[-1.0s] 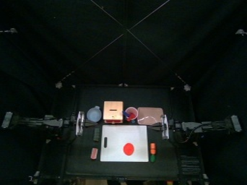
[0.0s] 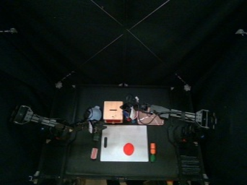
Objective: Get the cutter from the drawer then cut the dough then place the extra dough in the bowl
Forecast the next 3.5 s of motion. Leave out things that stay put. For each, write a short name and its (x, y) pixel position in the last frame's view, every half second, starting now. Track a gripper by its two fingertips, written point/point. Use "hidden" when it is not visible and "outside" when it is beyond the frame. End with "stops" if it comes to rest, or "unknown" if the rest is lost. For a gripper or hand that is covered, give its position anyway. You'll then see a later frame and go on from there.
wooden drawer with red front: (113, 115) (113, 115) (113, 115) (113, 115) (113, 115) (113, 115) (113, 117) (113, 122)
robot's left gripper: (103, 122)/(106, 125) (106, 123)/(110, 124) (109, 120)/(114, 120) (110, 120)/(115, 120) (112, 120)/(116, 120) (111, 123)/(115, 123) (111, 127)/(115, 127) (111, 132)/(115, 132)
robot's right gripper: (120, 106)/(120, 106) (113, 102)/(113, 102) (113, 104)/(113, 104) (113, 104)/(113, 104) (113, 105)/(113, 105) (112, 105)/(112, 105) stops

